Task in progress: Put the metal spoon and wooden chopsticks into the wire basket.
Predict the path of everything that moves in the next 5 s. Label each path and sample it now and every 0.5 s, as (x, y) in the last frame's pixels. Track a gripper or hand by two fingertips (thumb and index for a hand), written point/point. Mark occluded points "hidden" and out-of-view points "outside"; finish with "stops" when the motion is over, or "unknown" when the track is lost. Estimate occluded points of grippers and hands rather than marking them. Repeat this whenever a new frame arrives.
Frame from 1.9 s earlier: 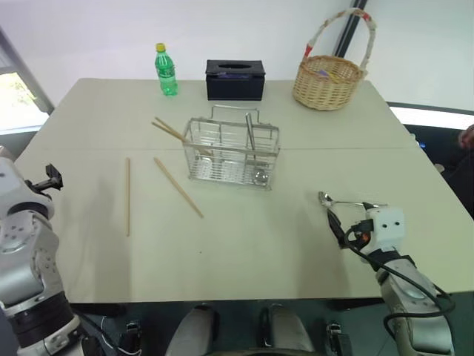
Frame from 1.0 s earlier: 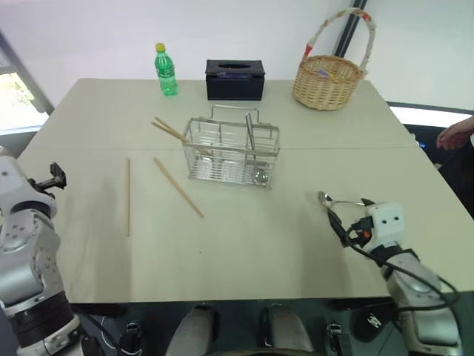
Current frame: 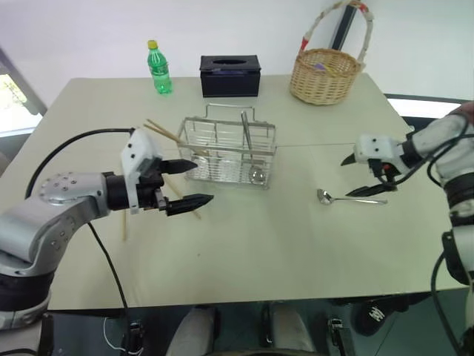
metal spoon: (350, 200) (350, 200) (341, 197) (335, 193) (293, 143) (255, 137) (251, 145) (253, 147) (253, 147) (258, 149) (261, 149)
wooden chopstick: (127, 197) (127, 197) (127, 197) (127, 197) (127, 197) (127, 197) (127, 197) (127, 197) (127, 197) (130, 196) (87, 80)
left gripper: (199, 165)/(214, 197) (207, 171)/(221, 205) (206, 163)/(220, 197) (200, 149)/(216, 182) (192, 135)/(210, 166) (182, 121)/(204, 151) (121, 41)/(153, 52) (41, 151)/(77, 153) (91, 172)/(121, 172) (118, 178)/(124, 178) (70, 56)/(78, 54)
right gripper: (345, 195)/(340, 165) (347, 210)/(343, 185) (337, 202)/(337, 190) (332, 196)/(335, 192) (288, 146)/(293, 141) (248, 111)/(264, 102) (273, 99)/(300, 78) (293, 164)/(299, 122) (285, 186)/(292, 145) (289, 194)/(295, 154) (292, 191)/(301, 154)
human hand: (447, 117)/(445, 125) outside outside outside outside outside outside outside outside (458, 150)/(467, 159) (460, 141)/(467, 151)

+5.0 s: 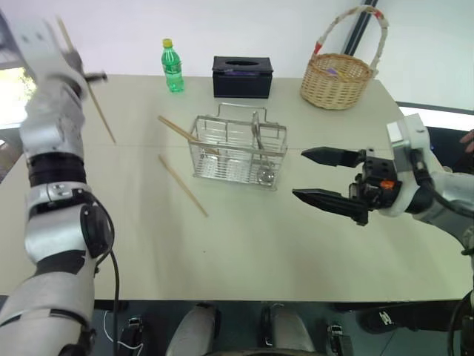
metal spoon: (261, 149) (256, 149) (256, 150) (256, 153) (252, 152) stops
wooden chopstick: (87, 80) (190, 37) (199, 57) (196, 99) (194, 123) stops
wooden chopstick: (179, 188) (179, 188) (179, 188) (179, 188) (179, 188) (179, 188) (179, 188) (180, 187) (169, 190) (149, 64) (179, 53)
left gripper: (70, 56)/(78, 54) (176, 0)/(183, 0) (192, 25)/(199, 25) (186, 38)/(208, 40) (166, 29)/(199, 30) (96, 57)/(133, 54) (116, 148)/(142, 144) (150, 164)/(159, 161) (152, 165)/(157, 163) outside outside
right gripper: (292, 191)/(301, 154) (291, 190)/(304, 156) (295, 182)/(311, 152) (298, 173)/(316, 144) (298, 166)/(316, 138) (296, 169)/(313, 141) (288, 175)/(304, 146) (286, 182)/(304, 155) stops
human hand: (460, 141)/(467, 151) outside (435, 145)/(439, 151) (444, 152)/(450, 158) (450, 157)/(457, 163) (453, 157)/(459, 163) (450, 157)/(457, 163) (455, 162)/(462, 168) (467, 166)/(470, 174) outside outside

